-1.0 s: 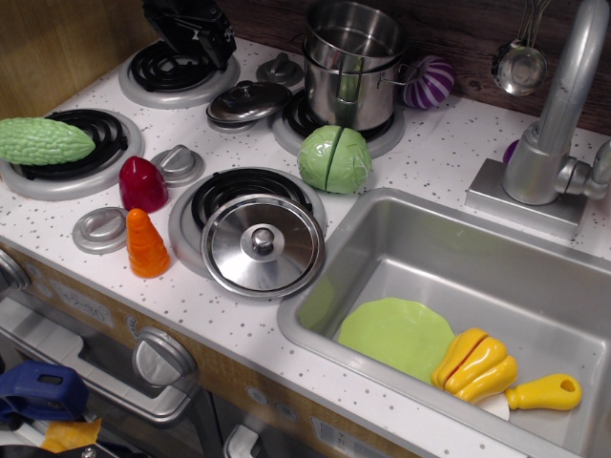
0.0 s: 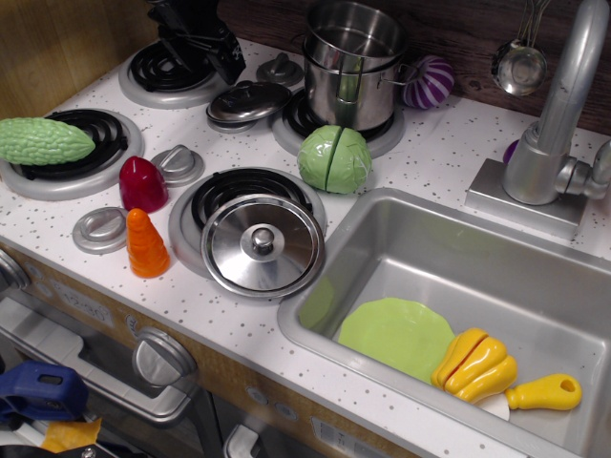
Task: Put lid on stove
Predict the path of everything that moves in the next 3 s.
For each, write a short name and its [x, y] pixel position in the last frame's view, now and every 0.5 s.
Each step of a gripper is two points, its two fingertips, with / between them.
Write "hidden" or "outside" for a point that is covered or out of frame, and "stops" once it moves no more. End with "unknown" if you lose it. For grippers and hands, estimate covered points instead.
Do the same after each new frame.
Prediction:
small steel lid: [249, 102] [249, 102] [249, 102] [249, 102] [249, 103] [245, 105] [238, 95]
black robot gripper: [191, 70]/[231, 82] [204, 66]/[238, 78] [219, 73]/[255, 84] [226, 81]/[258, 92] [241, 92]/[256, 96] [238, 92]/[252, 96] [230, 81]/[245, 83]

